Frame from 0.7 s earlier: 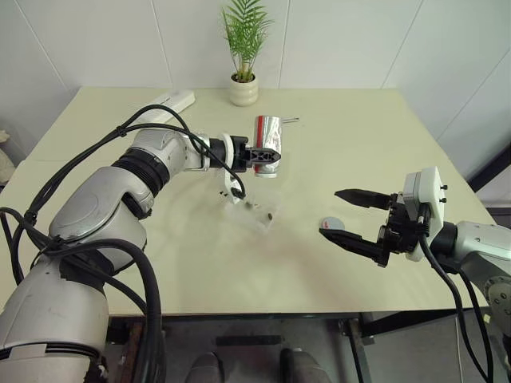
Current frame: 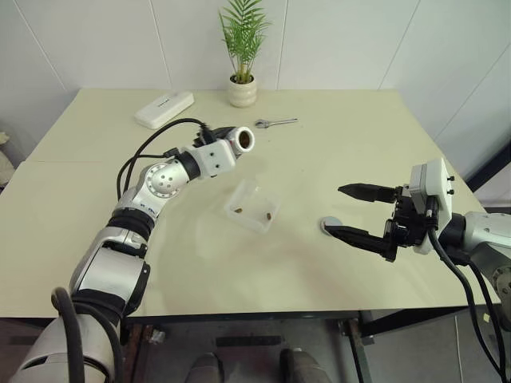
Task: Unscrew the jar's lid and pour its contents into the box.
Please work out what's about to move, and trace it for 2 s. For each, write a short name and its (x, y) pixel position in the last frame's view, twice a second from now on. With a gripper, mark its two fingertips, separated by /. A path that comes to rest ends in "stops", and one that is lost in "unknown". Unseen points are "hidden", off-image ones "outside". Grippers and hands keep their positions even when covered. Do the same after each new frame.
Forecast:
silver jar with red stripe: (237, 144) (197, 164) (193, 184) stops
left gripper: (237, 128)/(247, 148) (188, 152)/(210, 159) (192, 170)/(214, 180) (186, 178)/(204, 195) (180, 186)/(194, 209)
right gripper: (338, 189)/(323, 227) (339, 199)/(331, 239) (339, 199)/(331, 238) (346, 198)/(339, 237) (353, 197)/(346, 235)

